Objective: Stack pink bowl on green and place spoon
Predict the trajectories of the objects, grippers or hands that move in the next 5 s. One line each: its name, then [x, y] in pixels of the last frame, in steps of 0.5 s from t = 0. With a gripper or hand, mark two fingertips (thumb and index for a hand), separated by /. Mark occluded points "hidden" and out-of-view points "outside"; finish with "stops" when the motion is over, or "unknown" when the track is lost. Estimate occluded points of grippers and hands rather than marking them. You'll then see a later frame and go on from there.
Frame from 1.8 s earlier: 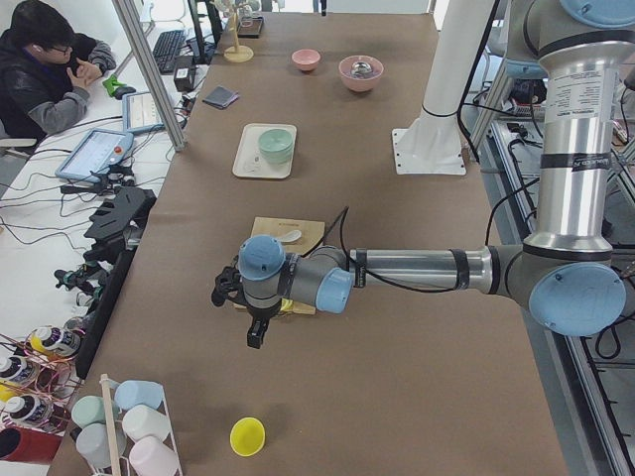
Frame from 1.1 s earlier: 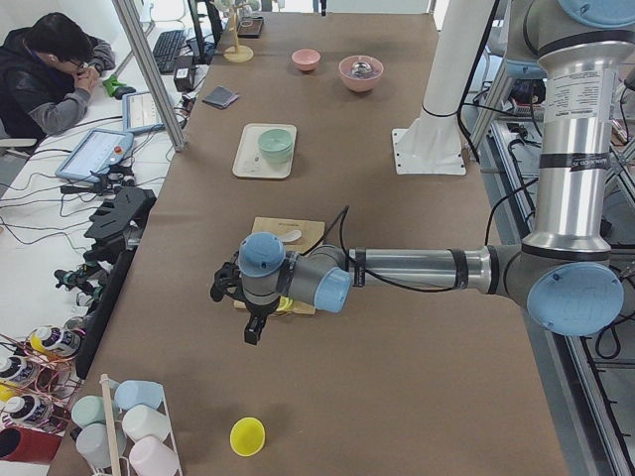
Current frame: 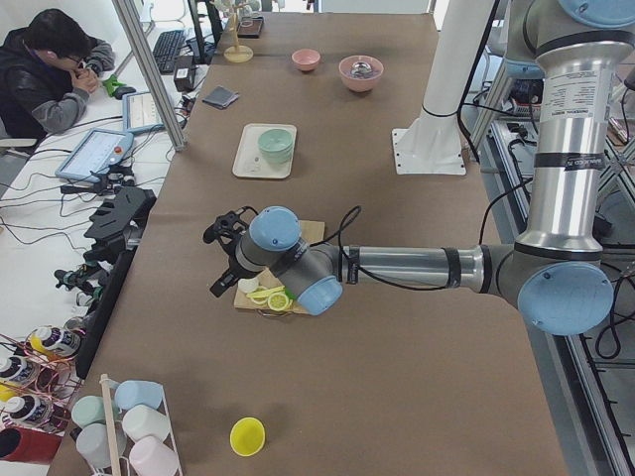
small pink bowl: [306, 59] [306, 59] [306, 59] [306, 59] [306, 59] [306, 59] [305, 59] [302, 59] [290, 69] [275, 84] [264, 100]
robot's left gripper: [220, 289]/[245, 266] [208, 282]/[236, 261] [203, 287]/[230, 265] [206, 286]/[231, 264] [208, 282]/[234, 260] [210, 279]/[235, 257] [212, 280]/[236, 257] [214, 281]/[238, 258] stops
robot's right gripper: [307, 1]/outside outside [303, 0]/outside [305, 10]/[303, 2] [303, 29]/[303, 21] [303, 42]/[304, 35] [302, 44]/[302, 41] [300, 43]/[300, 42] [288, 44]/[288, 44] [271, 61]/[271, 61] [265, 87]/[266, 86]

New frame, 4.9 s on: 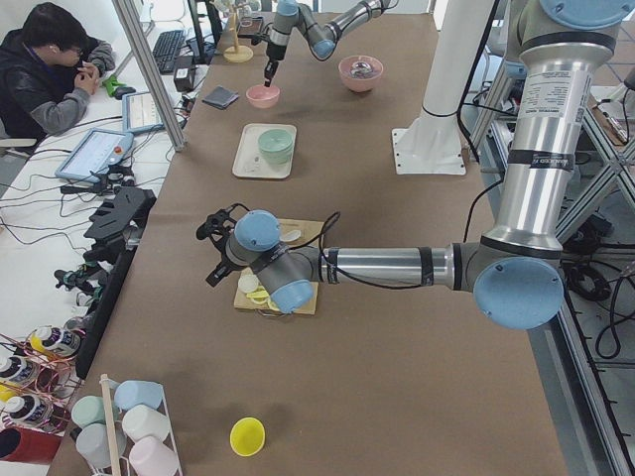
small pink bowl: [263, 96] [267, 111] [271, 126] [274, 137] stops
hand on the right: [83, 63]/[79, 70] [75, 67]/[70, 74] [66, 70]/[60, 77] [60, 72]/[55, 79] [63, 72]/[60, 79] stops
robot's left gripper: [216, 278]/[240, 255] [218, 277]/[241, 255] [219, 276]/[242, 254] [219, 276]/[242, 254] [220, 276]/[243, 254] [220, 275]/[243, 254] [220, 275]/[243, 253] [220, 272]/[242, 249] [241, 254]/[254, 229] [259, 244]/[264, 218] [267, 244]/[269, 221]
robot's right gripper: [264, 82]/[265, 82] [271, 102]/[272, 102] [278, 117]/[279, 117] [277, 121]/[277, 120] [278, 122]/[278, 122] [279, 123]/[279, 122] [277, 122]/[278, 122] [269, 120]/[277, 111] [268, 103]/[275, 93] [263, 81]/[269, 69] [261, 57]/[264, 46]

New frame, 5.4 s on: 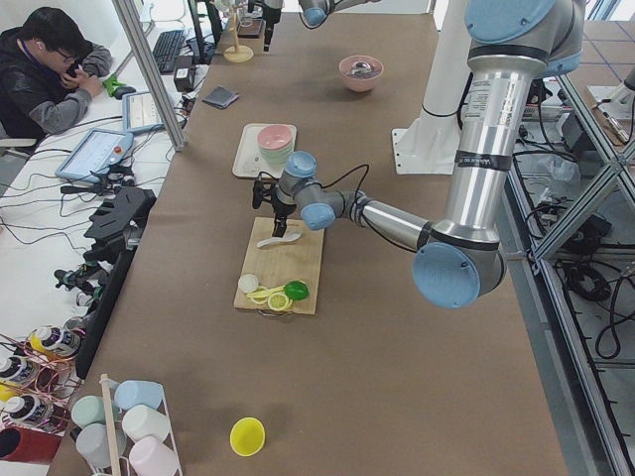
white spoon: [281, 239] [281, 239] [281, 238] [281, 233] [281, 228] [281, 219] [277, 184] [272, 149] [270, 129] [271, 132] [271, 135]
hand on the left: [78, 75]/[79, 70] [78, 75]/[79, 70] [77, 74]/[78, 69] [64, 63]/[69, 55] [51, 51]/[59, 41] [40, 40]/[50, 28] [41, 35]/[46, 23] [42, 31]/[42, 17] [44, 29]/[44, 16] [49, 31]/[54, 23] [51, 31]/[58, 25]
hand on the right: [62, 74]/[61, 80] [62, 74]/[61, 80] [63, 74]/[61, 80] [68, 74]/[66, 81] [73, 74]/[71, 82] [77, 74]/[75, 82] stops
robot's left gripper: [275, 236]/[276, 214] [273, 244]/[276, 223] [271, 249]/[273, 231] [271, 244]/[271, 237] [271, 243]/[271, 239] [271, 223]/[272, 219] [263, 185]/[264, 181] [259, 142]/[260, 138] [259, 130]/[260, 126] [262, 132]/[263, 129] [263, 136]/[264, 133]
robot's right gripper: [264, 44]/[265, 33] [268, 36]/[269, 25] [272, 30]/[273, 20] [273, 27]/[275, 17] [273, 27]/[275, 17] [277, 27]/[279, 16] [294, 23]/[297, 12] [301, 11]/[305, 1] [303, 2]/outside stops

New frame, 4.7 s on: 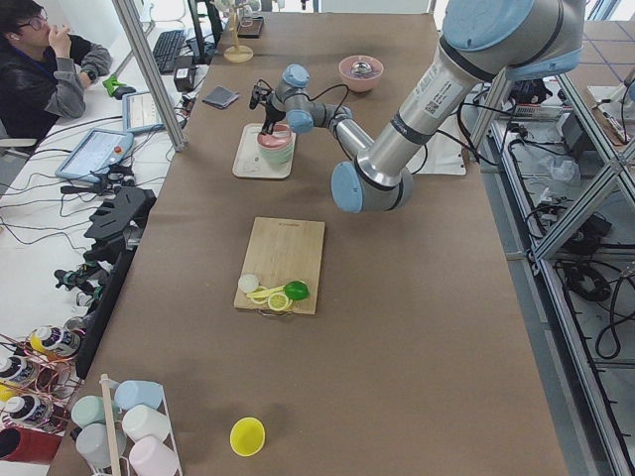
robot's left gripper: [263, 135]/[264, 132] [263, 137]/[264, 134] [264, 143]/[267, 129] [258, 149]/[264, 130] [248, 172]/[259, 154] [242, 215]/[260, 197] [254, 282]/[270, 258] [251, 314]/[263, 284] [257, 327]/[269, 295] stops
robot's right gripper: [303, 1]/outside [304, 2]/outside [305, 2]/outside [312, 2]/outside [317, 1]/outside stops

